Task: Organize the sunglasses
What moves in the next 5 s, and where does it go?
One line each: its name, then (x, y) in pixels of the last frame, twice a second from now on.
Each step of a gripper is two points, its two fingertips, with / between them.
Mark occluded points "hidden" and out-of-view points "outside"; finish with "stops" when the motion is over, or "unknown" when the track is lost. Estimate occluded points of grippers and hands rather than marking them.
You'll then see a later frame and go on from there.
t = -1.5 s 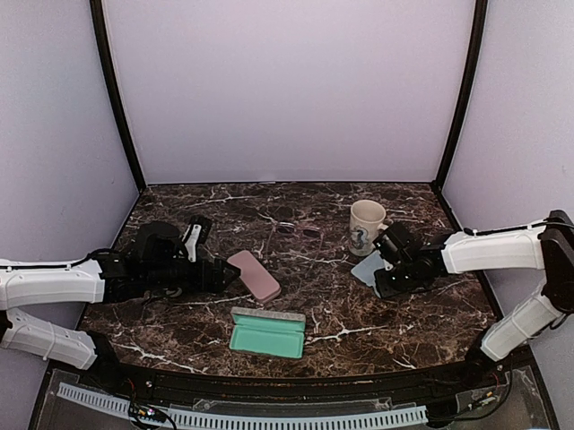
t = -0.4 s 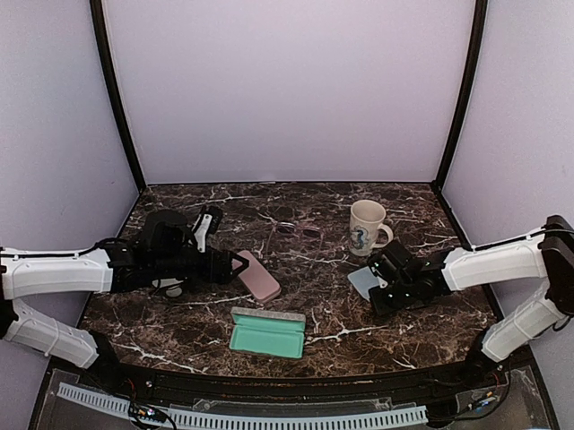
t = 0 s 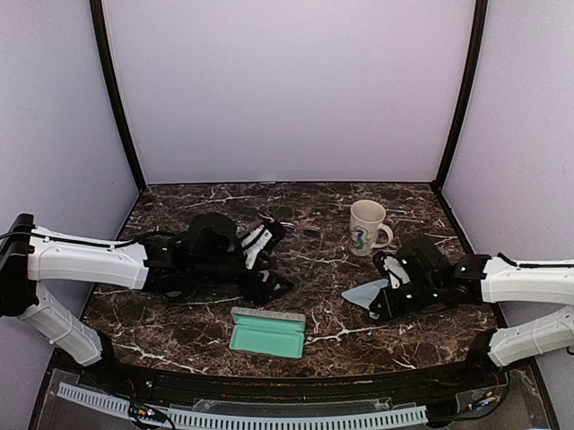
light blue cleaning cloth: (367, 297) (364, 305) (362, 313) (361, 314) (362, 314) (361, 317) (356, 318) (352, 314) (352, 311) stops
robot's left gripper: (275, 265)/(292, 287) (340, 299)/(346, 329) (341, 314)/(343, 335) (343, 321)/(343, 326) (341, 323)/(341, 324) (341, 304)/(341, 305) (332, 304)/(333, 305) (334, 295)/(335, 296) (330, 297)/(330, 298) (331, 292)/(331, 293) (331, 288)/(331, 288)
robot's right gripper: (371, 308)/(372, 308) (373, 317)/(374, 317) (377, 319)/(377, 319) (378, 317)/(378, 317) (381, 310)/(382, 310) (382, 306)/(382, 306) (381, 308)/(381, 308) (379, 304)/(379, 304) (377, 299)/(377, 298) (378, 292)/(378, 292) (376, 290)/(377, 290)

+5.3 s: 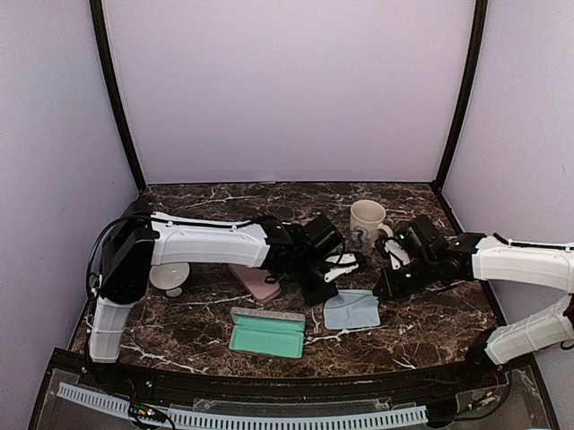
robot's left gripper: (329, 294)/(330, 295) (329, 307)/(330, 308) (327, 302)/(327, 303) (331, 301)/(332, 301) (327, 293)/(327, 293) (328, 289)/(329, 289) (327, 303)/(328, 304) (329, 310)/(329, 311) (328, 321)/(329, 322) (327, 323)/(330, 331) (328, 306)/(333, 317)
robot's right gripper: (375, 291)/(376, 291) (376, 301)/(376, 301) (376, 296)/(376, 296) (376, 295)/(376, 295) (373, 289)/(374, 289) (373, 287)/(373, 287) (376, 298)/(377, 297) (377, 310)/(378, 310) (376, 314)/(379, 313) (374, 308)/(383, 307) (377, 303)/(383, 303)

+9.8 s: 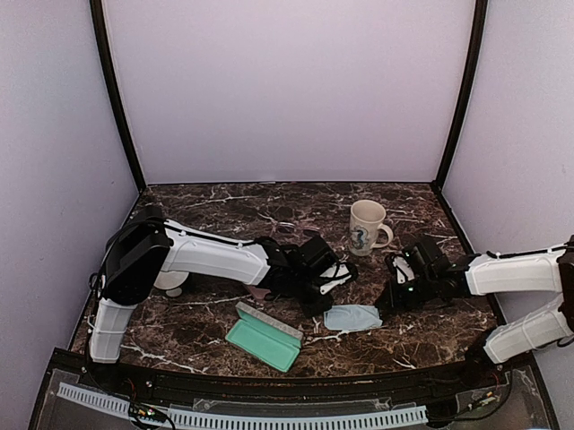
robot's left gripper: (323, 298)/(328, 308) (323, 298)/(328, 308) (323, 298)/(328, 308) (323, 298)/(328, 307) (323, 293)/(329, 302) (325, 292)/(331, 301) (329, 307)/(335, 316) (327, 297)/(333, 306) (342, 306)/(348, 316) (340, 310)/(345, 321) (333, 307)/(338, 318)

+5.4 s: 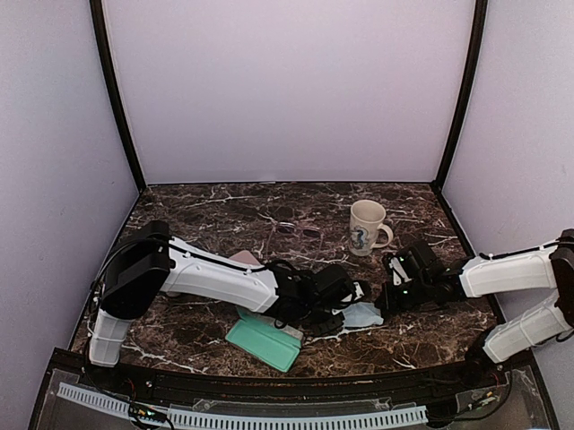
robot's left gripper: (331, 307)/(336, 319) (329, 308)/(334, 320) (328, 308)/(334, 320) (329, 308)/(334, 321) (329, 309)/(334, 321) (328, 308)/(334, 321) (331, 303)/(339, 317) (353, 299)/(363, 316) (359, 300)/(370, 317) (358, 305)/(368, 322) (359, 309)/(370, 327)

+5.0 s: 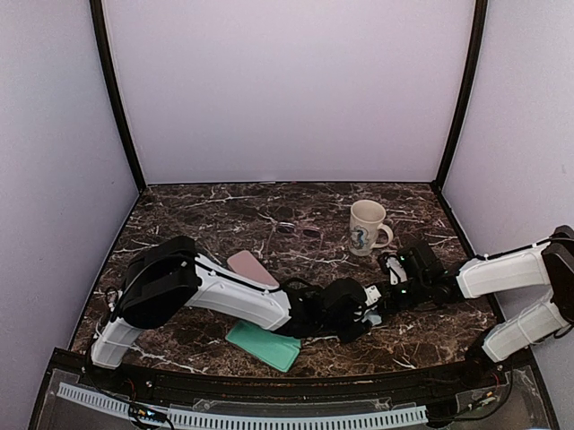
robot's left gripper: (359, 309)/(370, 327) (358, 312)/(368, 331) (359, 299)/(373, 322) (328, 285)/(341, 301) (320, 294)/(332, 312) (319, 293)/(331, 310) (318, 292)/(331, 308) (318, 291)/(330, 307) (319, 292)/(331, 308) (321, 295)/(332, 309) (323, 299)/(330, 308)
robot's right gripper: (370, 303)/(371, 303) (373, 304)/(373, 304) (374, 298)/(377, 298) (375, 301)/(380, 301) (364, 298)/(370, 298) (341, 325)/(346, 325) (327, 327)/(331, 327) (322, 334)/(326, 333) (333, 309)/(338, 308) (374, 302)/(381, 302) (370, 305)/(380, 304)

